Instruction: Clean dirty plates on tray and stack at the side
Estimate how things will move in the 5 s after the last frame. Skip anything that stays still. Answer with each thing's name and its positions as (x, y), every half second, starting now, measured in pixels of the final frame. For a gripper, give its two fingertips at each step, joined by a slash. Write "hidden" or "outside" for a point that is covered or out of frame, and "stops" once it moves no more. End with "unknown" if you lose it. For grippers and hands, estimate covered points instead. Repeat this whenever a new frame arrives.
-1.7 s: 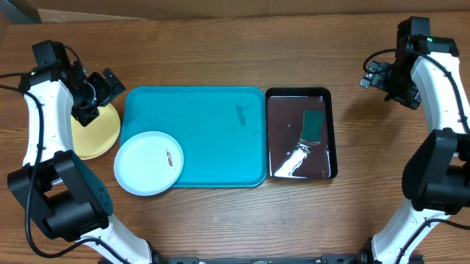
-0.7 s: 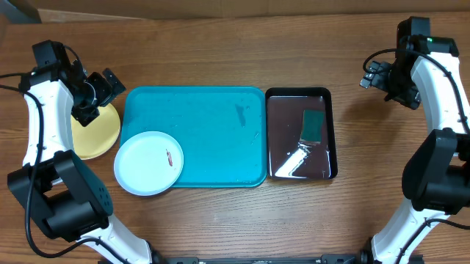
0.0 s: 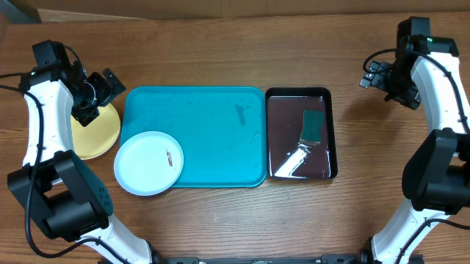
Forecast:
light blue plate: (148, 163) (148, 163) (148, 163) (148, 163) (149, 163) (151, 163) (169, 144) (190, 131) (208, 129) stops
robot's left gripper: (100, 113)/(125, 89) (113, 105)/(129, 88) (124, 143)/(124, 142) (108, 176)/(122, 162) (114, 179)/(124, 168) (123, 186)/(130, 180) (135, 172)/(135, 172) (166, 137)/(166, 137) (175, 134)/(175, 134) (164, 126)/(182, 120) (174, 134)/(175, 134)

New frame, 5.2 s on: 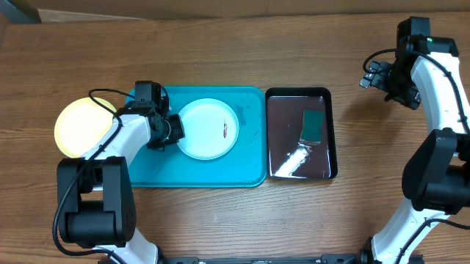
green sponge: (312, 126) (312, 126) (312, 126) (311, 127) (311, 128) (312, 128) (313, 129) (313, 123) (313, 117) (313, 116) (313, 123)
robot's right gripper: (368, 88)/(402, 102) (349, 86)/(378, 104) (318, 109)/(342, 119) (297, 122)/(323, 123) (303, 131)/(323, 132) (301, 128)/(324, 129) (304, 126)/(320, 126) (309, 126)/(309, 126) (310, 111)/(310, 111) (316, 106)/(316, 106) (314, 118)/(314, 118)

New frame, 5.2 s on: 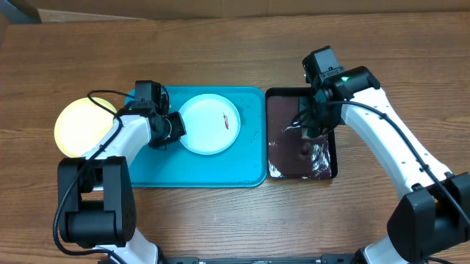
green sponge: (312, 128) (310, 132) (308, 135) hidden hidden hidden hidden hidden (225, 125) (306, 116) (310, 129)
robot's right gripper: (313, 120)/(313, 120) (312, 121)/(312, 121) (309, 130)/(309, 130) (284, 92)/(284, 92) (238, 107)/(238, 107) (236, 112)/(236, 112) (235, 115)/(236, 115) (223, 122)/(223, 122) (214, 115)/(214, 115) (310, 110)/(310, 110) (304, 125)/(321, 124)

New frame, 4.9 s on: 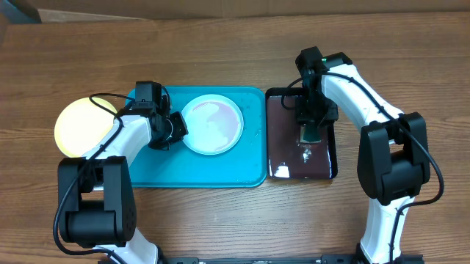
light blue plate: (212, 124) (212, 124) (212, 124) (209, 125) (202, 120) (203, 95) (246, 89) (283, 92) (304, 92) (303, 96) (303, 100)
robot's left gripper: (182, 134)/(182, 134) (178, 136)/(185, 133) (178, 135)/(185, 132) (179, 135)/(179, 134) (171, 133)/(171, 133) (163, 100)/(164, 100) (216, 88)/(216, 88) (255, 94)/(255, 94) (285, 88)/(285, 88) stops
robot's right gripper: (305, 125)/(320, 125) (312, 97)/(347, 98) (355, 83)/(390, 95) stops

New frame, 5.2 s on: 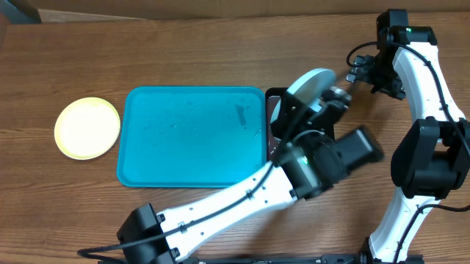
light blue plate: (303, 101) (229, 108) (155, 114) (81, 121) (82, 131) (87, 128) stops
robot's left gripper: (284, 93)/(284, 93) (236, 90)/(236, 90) (125, 106)/(125, 106) (55, 147)/(55, 147) (54, 159)/(58, 152) (85, 136)/(105, 110) (131, 118)/(156, 99) stops
robot's right gripper: (355, 83)/(390, 94) (355, 83)/(390, 94) (355, 83)/(390, 94) (355, 83)/(390, 94) (355, 83)/(390, 94) (355, 83)/(390, 94) (355, 83)/(390, 94) (355, 83)/(390, 94) (335, 80)/(370, 89) (321, 56)/(365, 63) (400, 64)/(464, 64)

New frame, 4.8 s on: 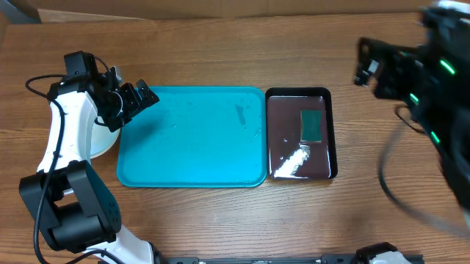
robot's left gripper: (132, 118)/(157, 99) (132, 118)/(157, 99) (132, 118)/(157, 99) (132, 118)/(157, 99) (132, 118)/(157, 99) (132, 118)/(157, 99) (132, 118)/(157, 99) (144, 106)/(177, 94) (141, 93)/(182, 88) (122, 136)/(165, 132) (84, 141)/(139, 148)
robot's right gripper: (358, 47)/(412, 53) (395, 122)/(451, 119) (363, 141)/(409, 136) (343, 148)/(382, 144) (336, 153)/(377, 144) stops

